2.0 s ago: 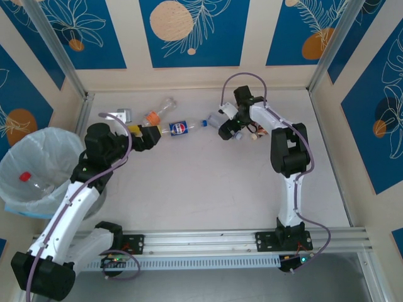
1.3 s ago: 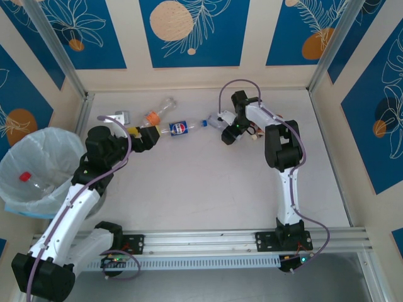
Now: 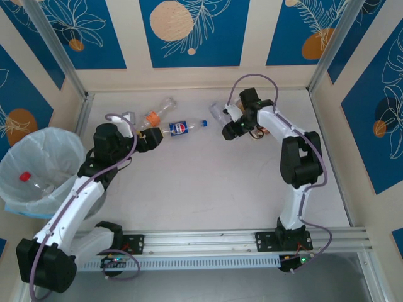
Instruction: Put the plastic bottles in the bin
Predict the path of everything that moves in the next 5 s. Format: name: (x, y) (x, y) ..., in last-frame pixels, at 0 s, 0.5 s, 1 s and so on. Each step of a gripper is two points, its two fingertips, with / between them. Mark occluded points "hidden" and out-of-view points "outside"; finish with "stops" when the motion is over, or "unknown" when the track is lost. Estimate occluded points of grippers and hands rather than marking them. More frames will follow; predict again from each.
clear bottle with white cap: (223, 119) (209, 121) (194, 127) (183, 127) (175, 134) (174, 135) (174, 135) (174, 135) (164, 133) (145, 128) (113, 126)
robot's left gripper: (145, 133)/(161, 130) (150, 137)/(166, 133) (154, 139)/(169, 134) (161, 133)/(174, 130) (171, 125)/(182, 122) (174, 123)/(181, 121) (175, 122)/(181, 120) (173, 121)/(180, 120) (168, 121)/(176, 119) (138, 111)/(150, 110) (98, 101)/(114, 99)
robot's right gripper: (225, 136)/(233, 131) (210, 143)/(218, 139) (187, 148)/(195, 147) (178, 147)/(185, 146) (169, 155)/(175, 153) (169, 154)/(174, 152) (168, 153)/(177, 151) (180, 146)/(192, 144) (203, 139)/(221, 141) (217, 136)/(236, 142) (216, 136)/(235, 143)

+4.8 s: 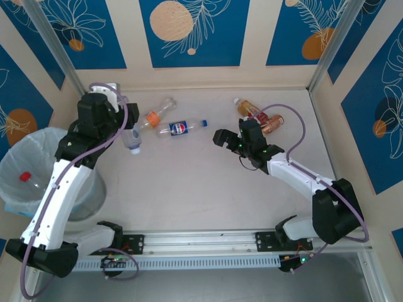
clear bottle with white cap: (129, 125) (90, 129) (66, 137) (64, 149) (60, 165) hidden hidden hidden (63, 174) stops
robot's left gripper: (119, 107)/(133, 106) (68, 104)/(86, 101) (28, 117)/(47, 110) (30, 137)/(47, 129) (39, 147)/(65, 132) (66, 124)/(96, 115) (117, 108)/(145, 110) (152, 113)/(174, 120) (173, 116)/(187, 131) (180, 120)/(189, 135) (181, 124)/(189, 139)
robot's right gripper: (218, 136)/(236, 143) (216, 134)/(234, 141) (216, 134)/(234, 139) (217, 131)/(235, 136) (219, 131)/(237, 136) (224, 135)/(243, 140) (230, 136)/(248, 140) (232, 135)/(251, 139) (235, 137)/(254, 141) (239, 137)/(258, 141) (241, 138)/(260, 142)

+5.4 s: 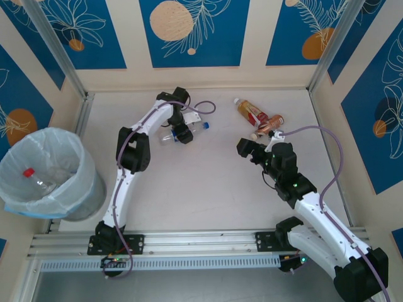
Pepsi bottle with blue cap: (183, 133) (183, 133) (185, 131) (187, 126) (183, 125) (174, 123) (155, 118) (128, 114) (88, 117) (52, 127) (20, 140)
robot's left gripper: (182, 130)/(188, 141) (184, 132)/(188, 138) (185, 130)/(191, 136) (187, 126)/(194, 131) (185, 125)/(192, 128) (176, 122)/(184, 125) (158, 119)/(168, 122) (126, 112)/(139, 114) (77, 110)/(92, 110) (39, 131)/(54, 128) (6, 140)/(20, 135)
robot's right gripper: (242, 140)/(261, 145) (243, 139)/(261, 145) (243, 138)/(262, 144) (242, 139)/(260, 145) (234, 139)/(252, 145) (226, 138)/(243, 143) (220, 135)/(236, 139) (216, 132)/(233, 136) (215, 133)/(232, 137) (215, 131)/(232, 135) (213, 129)/(230, 132)

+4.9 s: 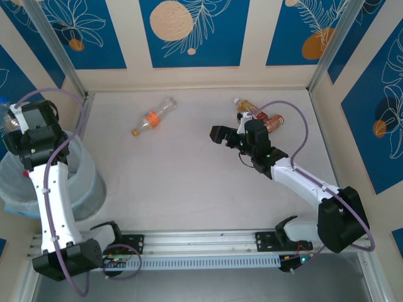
Pepsi bottle with blue cap: (23, 138) (13, 146) (19, 163) (30, 182) stops
robot's left gripper: (12, 141)/(26, 136) (3, 147)/(19, 141) outside/(24, 133) (6, 139)/(37, 124) (66, 119)/(95, 110) (114, 107)/(141, 106) (143, 102)/(167, 105) (143, 104)/(164, 109) (146, 108)/(165, 114) (151, 115)/(168, 120) (159, 119)/(170, 124)
robot's right gripper: (213, 129)/(230, 132) (212, 129)/(230, 131) (213, 129)/(231, 131) (213, 131)/(231, 132) (215, 133)/(234, 135) (215, 132)/(233, 135) (220, 134)/(238, 137) (229, 136)/(247, 141) (234, 137)/(252, 143) (236, 139)/(254, 144) (238, 138)/(257, 145)

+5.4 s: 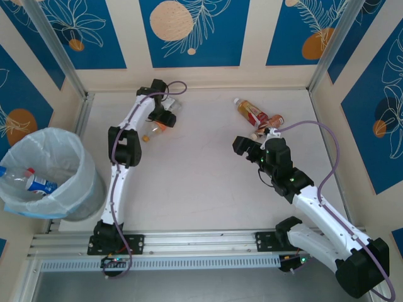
clear bottle with orange label: (163, 121) (165, 112) (167, 109) (162, 107) (143, 107) (101, 112) (60, 118) (43, 127) (44, 140) (46, 156) (49, 165)
robot's left gripper: (161, 121)/(172, 125) (163, 112)/(174, 116) (164, 109)/(177, 112) (160, 106)/(174, 110) (149, 105)/(164, 109) (108, 100)/(128, 102) (44, 103)/(67, 96) (28, 133)/(46, 120) (41, 145)/(58, 129) (41, 143)/(63, 122) (38, 152)/(58, 130)
robot's right gripper: (238, 139)/(257, 145) (238, 139)/(256, 146) (226, 142)/(245, 145) (214, 141)/(232, 140) (210, 140)/(228, 137) (206, 140)/(223, 136) (203, 140)/(220, 136) (201, 143)/(218, 139) stops

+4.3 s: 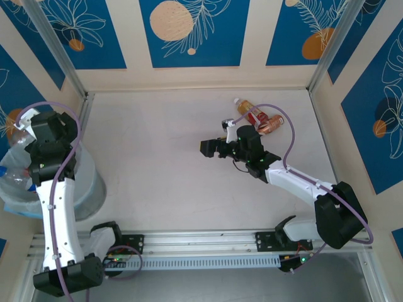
clear bottle with orange label: (44, 148) (49, 165) stops
robot's left gripper: (39, 142)/(62, 121) (38, 147)/(60, 126) (56, 144)/(77, 125) (102, 120)/(127, 113) (121, 121)/(143, 120) (125, 123)/(147, 122) (126, 124)/(148, 122) (126, 124)/(148, 122) (126, 125)/(148, 123) (124, 125)/(146, 123) (128, 127)/(149, 125)
robot's right gripper: (201, 143)/(218, 139) (201, 143)/(218, 140) (204, 142)/(222, 138) (239, 128)/(258, 133) (257, 123)/(276, 131) (257, 127)/(276, 135) (252, 135)/(268, 142) (257, 141)/(271, 147) (261, 139)/(271, 145) (261, 141)/(267, 144) (261, 143)/(267, 145)

